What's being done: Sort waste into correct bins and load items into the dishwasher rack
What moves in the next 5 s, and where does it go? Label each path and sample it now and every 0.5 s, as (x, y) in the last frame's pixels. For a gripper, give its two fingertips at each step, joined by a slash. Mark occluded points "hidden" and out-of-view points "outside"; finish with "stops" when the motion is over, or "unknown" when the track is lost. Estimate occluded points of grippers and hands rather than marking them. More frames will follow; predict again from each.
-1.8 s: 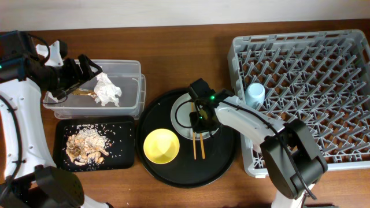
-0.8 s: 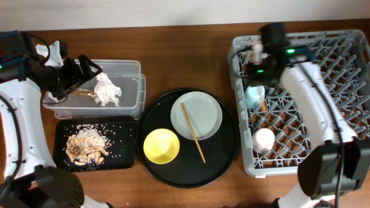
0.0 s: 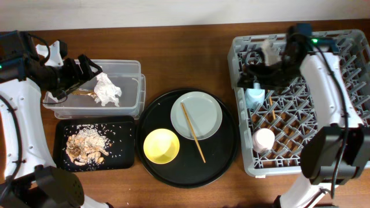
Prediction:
wooden chopstick: (193, 132) (193, 132) (193, 132) (216, 101) (239, 90) (262, 93) (271, 94) stops
yellow bowl: (161, 146) (161, 146) (161, 146) (161, 146) (161, 146) (161, 146) (161, 146) hidden hidden hidden (255, 43)
robot's right gripper: (237, 85)/(258, 87) (188, 118)/(195, 115) (187, 133)/(196, 130) (197, 120)/(197, 120) (277, 79)/(277, 79) (269, 83)/(281, 82) (197, 109)/(207, 108) (137, 161)/(146, 146) (146, 164)/(151, 155) (154, 161)/(154, 161) (197, 81)/(197, 81)

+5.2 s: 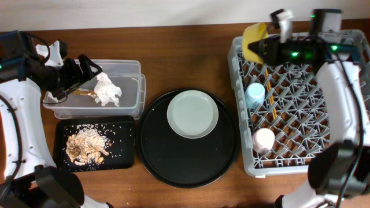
yellow bowl: (255, 43) (261, 53) (267, 63) (270, 68) stops
pale grey plate: (193, 114) (193, 114) (193, 114) (194, 115) (197, 116) (201, 118) (240, 104) (288, 87) (282, 94) (282, 98) (282, 100)
robot's right gripper: (248, 47)/(248, 46) (274, 54)/(273, 54) (307, 61)/(310, 71) (186, 102)/(206, 90) (168, 139)/(180, 130) (176, 132)/(176, 132) (211, 94)/(211, 94) (282, 92)/(282, 92) (280, 94)/(282, 93) (291, 67)/(303, 69) (245, 39)/(275, 31)

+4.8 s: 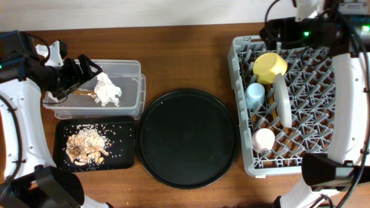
robot's left gripper: (80, 85)/(102, 70) (80, 85)/(102, 70) (80, 85)/(102, 70) (80, 85)/(102, 70) (80, 85)/(102, 70) (80, 85)/(102, 70) (80, 85)/(102, 70) (85, 78)/(115, 72) (110, 94)/(142, 106) (106, 129)/(136, 134) (94, 133)/(126, 134)
robot's right gripper: (260, 35)/(291, 30) (247, 38)/(278, 31) (312, 149)/outside (256, 123)/(290, 115) (252, 130)/(283, 123) (253, 129)/(284, 123) (259, 127)/(290, 124) stops

